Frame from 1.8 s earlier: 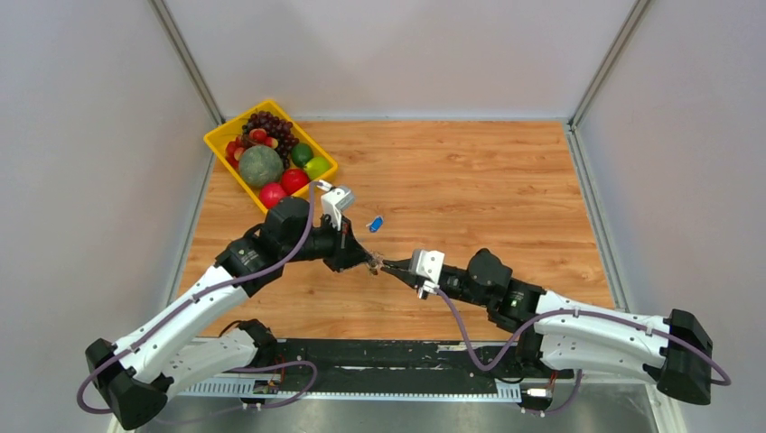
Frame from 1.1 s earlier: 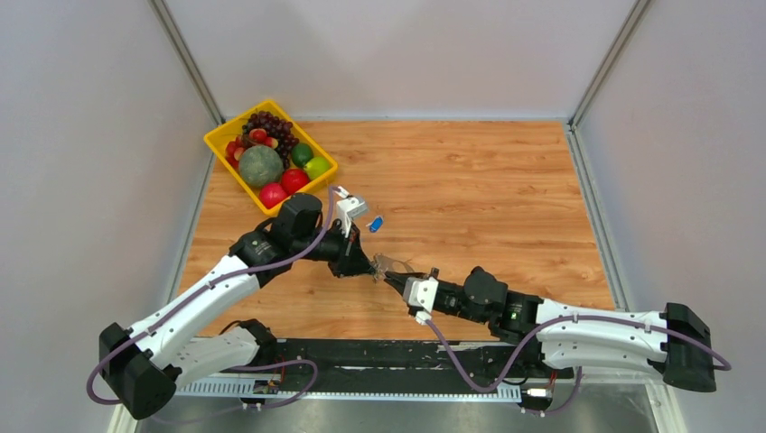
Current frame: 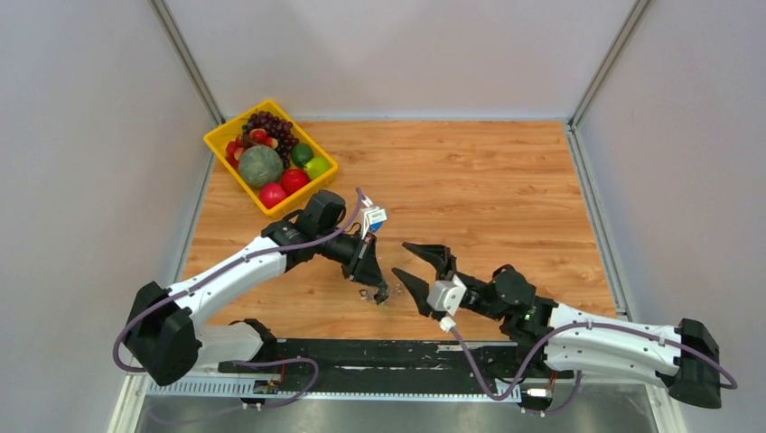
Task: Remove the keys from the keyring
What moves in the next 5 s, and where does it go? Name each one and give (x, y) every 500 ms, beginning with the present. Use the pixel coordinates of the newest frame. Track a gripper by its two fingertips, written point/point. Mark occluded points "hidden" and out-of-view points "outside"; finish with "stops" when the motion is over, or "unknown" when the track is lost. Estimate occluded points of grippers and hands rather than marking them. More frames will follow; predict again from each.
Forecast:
metal keyring with keys: (379, 292) (401, 279) (398, 258) (396, 255) (384, 257) (370, 268) (372, 281) (369, 284) (373, 274) (383, 267) (386, 267)
robot's left gripper: (386, 288)/(386, 288) (393, 267)/(393, 267) (390, 250)/(390, 250) (383, 250)/(383, 250) (371, 249)/(371, 249) (361, 260)/(361, 260) (363, 268)/(363, 268) (363, 271)/(363, 271) (362, 257)/(363, 275) (370, 241)/(372, 250) (375, 249)/(375, 255)
robot's right gripper: (393, 268)/(402, 244) (408, 274)/(412, 264) (390, 296)/(393, 285) (405, 286)/(419, 255) (403, 234)/(417, 218) (381, 255)/(385, 245) (373, 268)/(374, 258) (366, 270)/(367, 265) (371, 261)/(371, 261) (384, 258)/(384, 258) (388, 258)/(388, 258)

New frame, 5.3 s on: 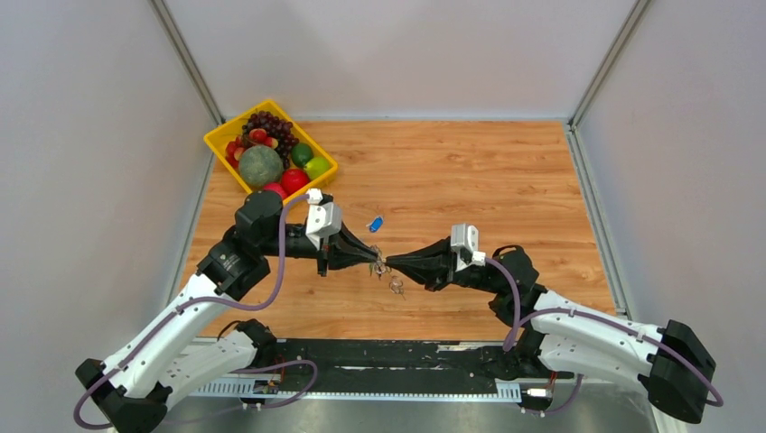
metal keyring with keys: (385, 270) (387, 273) (388, 274) (390, 276) (391, 271) (394, 262) (391, 246) (387, 233) (386, 225) (390, 230) (389, 238)
robot's left gripper: (377, 256)/(377, 257) (378, 255)/(378, 257) (380, 261)/(380, 263) (381, 262)/(381, 262) (379, 262)/(379, 262) (367, 238)/(373, 259) (365, 220)/(375, 243) (376, 215)/(386, 237) (379, 212)/(387, 224) (372, 218)/(372, 218) (370, 224)/(370, 224)
robot's right gripper: (386, 260)/(386, 260) (385, 261)/(385, 261) (384, 260)/(384, 260) (384, 260)/(384, 260) (385, 260)/(385, 260) (390, 248)/(390, 248) (394, 210)/(394, 210) (388, 206)/(388, 206) (388, 204)/(388, 204) (390, 207)/(390, 207) (391, 211)/(391, 211)

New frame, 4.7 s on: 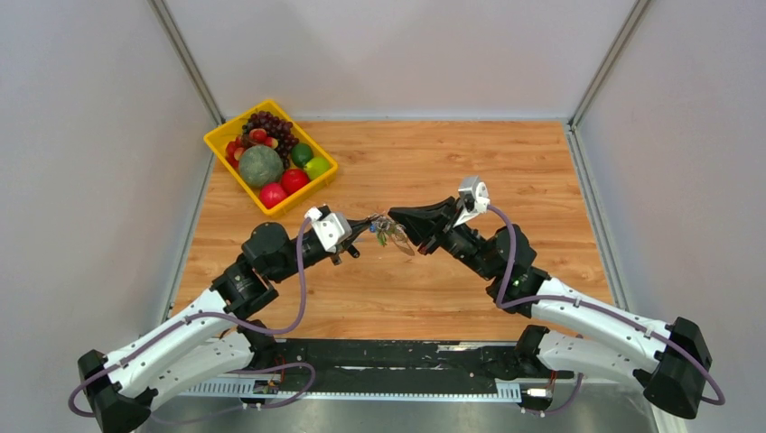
metal keyring with keys: (391, 233) (388, 242) (388, 246) (389, 250) (389, 255) (392, 248) (395, 247) (398, 241) (404, 213) (406, 194) (404, 193)
robot's left gripper: (370, 222)/(370, 222) (368, 227)/(368, 227) (366, 232)/(366, 232) (366, 235)/(366, 235) (367, 261)/(367, 261) (371, 269)/(371, 269) (379, 260)/(385, 280) (379, 237)/(389, 261) (371, 223)/(384, 247) (381, 208)/(394, 231) (396, 204)/(405, 220)
robot's right gripper: (391, 209)/(391, 209) (388, 221)/(395, 213) (408, 248)/(431, 214) (394, 274)/(411, 238) (390, 258)/(405, 233) (394, 240)/(394, 240) (395, 246)/(395, 245) (397, 240)/(397, 239) (397, 214)/(397, 213) (394, 198)/(394, 198) (390, 199)/(390, 199)

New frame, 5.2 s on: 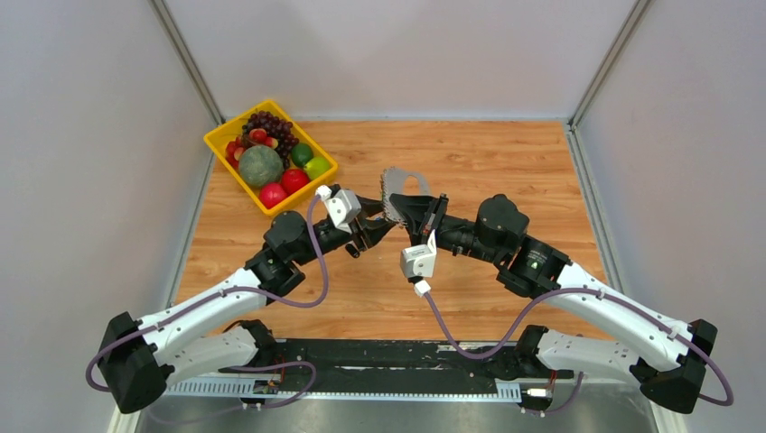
metal keyring with keys: (403, 193) (403, 193) (406, 194) (396, 211) (386, 228) (378, 247) (379, 246) (377, 265) stops
robot's left gripper: (395, 204)/(402, 217) (390, 205)/(397, 216) (386, 212)/(386, 212) (374, 218)/(374, 218) (371, 226)/(371, 226) (370, 226)/(370, 226) (369, 234)/(369, 234) (368, 248)/(368, 248) (365, 254)/(365, 254) (364, 251)/(364, 251) (363, 248)/(363, 248)
robot's right gripper: (390, 199)/(390, 199) (391, 199)/(391, 198) (394, 199)/(394, 199) (396, 219)/(396, 218) (396, 232)/(396, 232) (395, 262)/(399, 245) (399, 269)/(405, 233) (392, 203)/(394, 199) (376, 215)/(376, 214) (388, 248)/(388, 246) (386, 262)/(386, 257)

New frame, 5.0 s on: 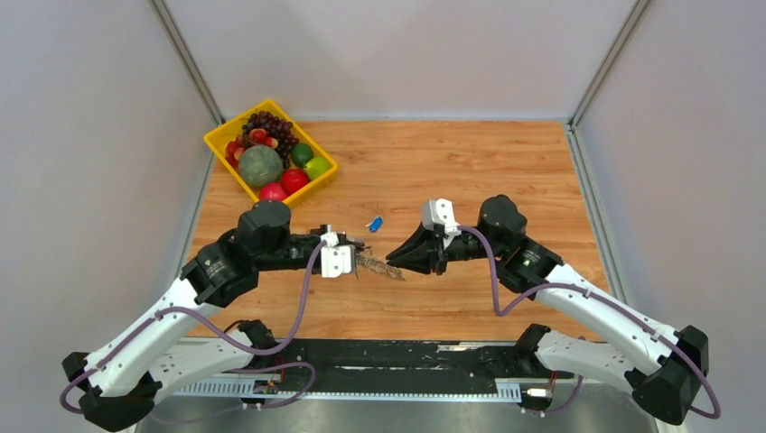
metal keyring with keys: (378, 266) (378, 272) (377, 271) (366, 275) (370, 278) (365, 281) (362, 287) (365, 285) (362, 280) (368, 275) (376, 270)
robot's right gripper: (386, 262)/(386, 257) (376, 239)/(377, 235) (371, 256)/(370, 246) (368, 264)/(366, 254) (366, 260)/(365, 253) (364, 269)/(363, 260) (361, 269)/(360, 268) (363, 270)/(362, 267) (363, 265)/(363, 265) (370, 256)/(370, 256) (382, 248)/(382, 248)

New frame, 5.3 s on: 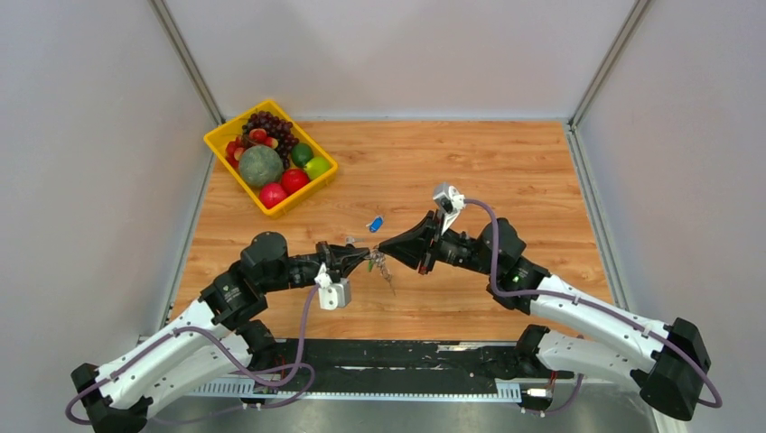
metal keyring with keys: (381, 267) (380, 270) (379, 273) (363, 275) (350, 279) (349, 282) (351, 283) (353, 284) (353, 282) (349, 278) (346, 273)
robot's right gripper: (379, 244)/(379, 244) (374, 244)/(374, 244) (381, 246)/(381, 246) (362, 265)/(362, 265) (359, 276)/(362, 267) (364, 279)/(368, 262) (361, 277)/(365, 259) (357, 272)/(360, 259) (353, 270)/(358, 255) (353, 267)/(353, 267) (358, 268)/(360, 261)

